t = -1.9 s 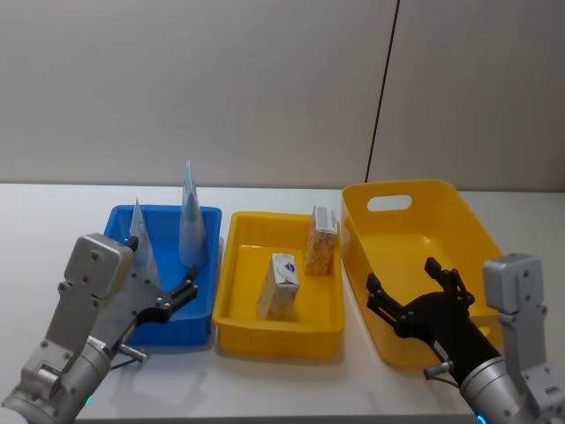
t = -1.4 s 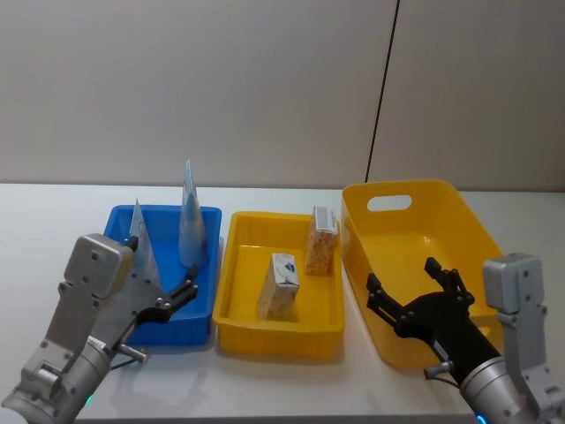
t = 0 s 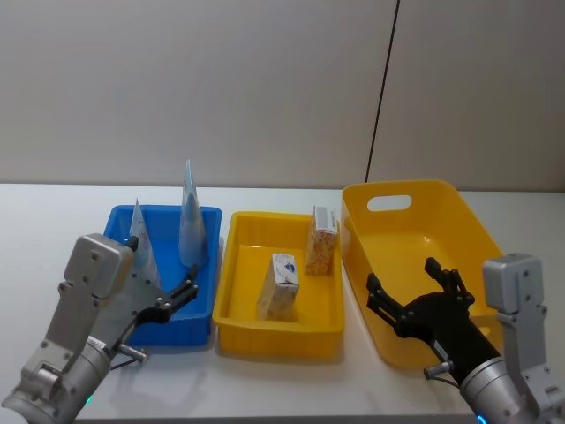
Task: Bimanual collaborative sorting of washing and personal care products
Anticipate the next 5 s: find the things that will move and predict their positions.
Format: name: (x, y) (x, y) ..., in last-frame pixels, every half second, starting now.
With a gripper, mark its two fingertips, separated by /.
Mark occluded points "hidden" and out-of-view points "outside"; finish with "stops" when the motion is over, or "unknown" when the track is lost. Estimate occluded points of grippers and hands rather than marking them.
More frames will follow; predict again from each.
light blue and white tube with red logo: (146, 262) (146, 262) (146, 262) (146, 262) (146, 262) (146, 262) (148, 262) (148, 260) (148, 253) (155, 227) (165, 196)
robot's left gripper: (137, 241)/(194, 269) (130, 245)/(187, 272) (102, 253)/(160, 273) (94, 255)/(149, 269) (99, 254)/(151, 266) (109, 242)/(159, 252) (122, 240)/(169, 248) (135, 240)/(168, 245) (144, 242)/(160, 244) (155, 226)/(168, 229) (166, 182)/(179, 186)

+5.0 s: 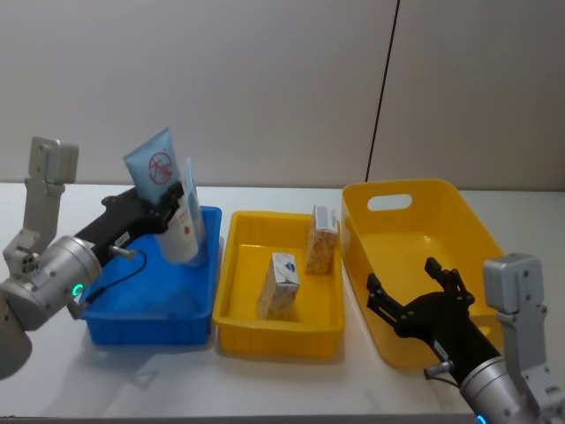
light blue and white tube with red logo: (165, 196) (207, 192) (254, 211) (271, 219) (275, 221) (277, 222) (277, 222) (277, 222) (277, 222) (278, 223) (287, 222)
robot's left gripper: (166, 182)/(179, 186) (213, 180)/(225, 184) (260, 199)/(271, 204) (277, 206)/(288, 212) (281, 208)/(292, 214) (283, 209)/(294, 214) (283, 209)/(294, 215) (283, 209)/(294, 215) (283, 209)/(294, 214) (282, 207)/(297, 215) (274, 203)/(307, 220)
robot's right gripper: (370, 277)/(427, 259) (370, 277)/(427, 259) (370, 277)/(427, 259) (365, 276)/(421, 258) (330, 276)/(383, 252) (297, 278)/(348, 247) (269, 276)/(318, 242) (253, 267)/(302, 233) (250, 256)/(290, 231) (256, 250)/(280, 235) (259, 248)/(277, 237)

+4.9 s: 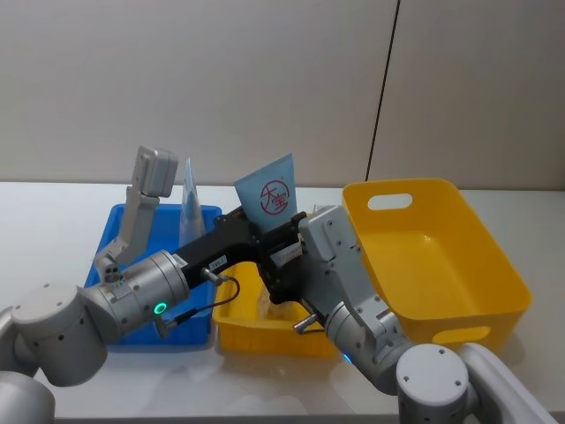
light blue and white tube with red logo: (278, 226) (321, 208) (364, 189) (425, 161) (451, 173) (456, 193) (453, 202) (442, 244) (433, 279) (431, 283) (429, 284)
robot's right gripper: (258, 248)/(276, 237) (283, 240)/(299, 231) (347, 209)/(363, 203) (412, 174)/(429, 171) (431, 194)/(448, 192) (438, 216)/(454, 215) (436, 218)/(454, 217) (422, 219)/(466, 216) (416, 220)/(473, 217) (415, 212)/(472, 208) (414, 181)/(473, 178)

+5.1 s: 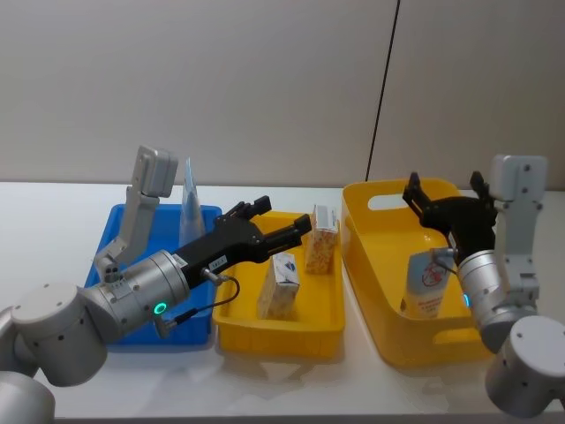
robot's left gripper: (271, 202)/(309, 222) (264, 207)/(303, 227) (227, 223)/(272, 247) (188, 235)/(238, 261) (150, 240)/(205, 268) (137, 241)/(194, 269) stops
robot's right gripper: (414, 174)/(473, 172) (415, 149)/(475, 146) (403, 182)/(462, 176) (379, 251)/(436, 237) (370, 276)/(427, 259) (370, 277)/(427, 259) (358, 282)/(414, 263) (326, 287)/(379, 269) (294, 286)/(346, 271) (270, 287)/(322, 272) (261, 287)/(312, 273)

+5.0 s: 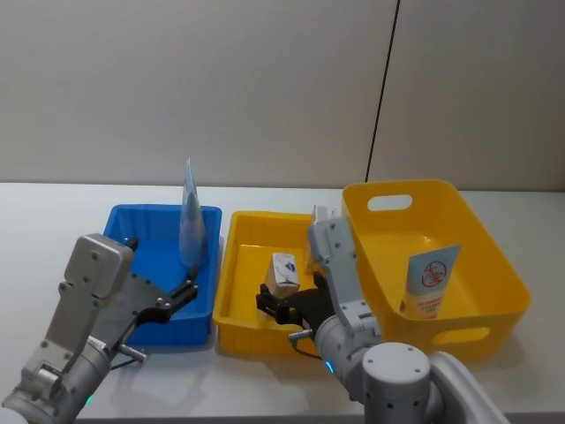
white carton with blue logo: (279, 286) (279, 286) (279, 286) (278, 284) (276, 268) (295, 215) (353, 156) (434, 116) (512, 128) (549, 177) (515, 213)
robot's right gripper: (261, 287)/(312, 273) (257, 287)/(308, 274) (265, 284)/(296, 276) (273, 282)/(289, 278) (274, 261)/(290, 257) (291, 213)/(308, 210) (352, 145)/(371, 143) (447, 111)/(468, 111) (523, 129)/(545, 130) (545, 180)/outside (512, 211)/(532, 209)

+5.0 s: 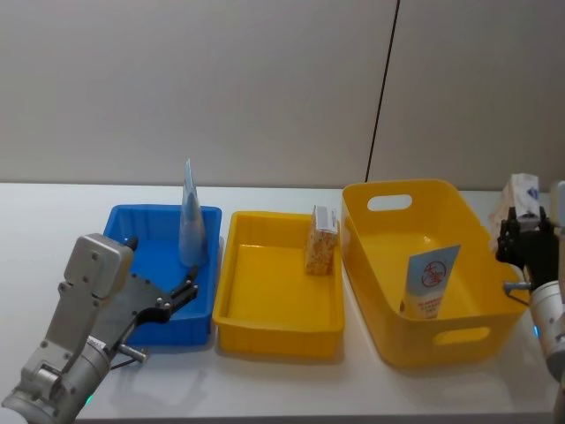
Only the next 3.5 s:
white carton with blue logo: (515, 213) (501, 232) (499, 256) (472, 279) (445, 302) (434, 311) stops
robot's right gripper: (512, 211)/(532, 209) (503, 228)/(522, 227) (496, 236)/(528, 234) (483, 239)/(543, 236) (485, 216)/(548, 216) (485, 202)/(549, 203) (424, 231)/(485, 222) (373, 273)/(430, 257)

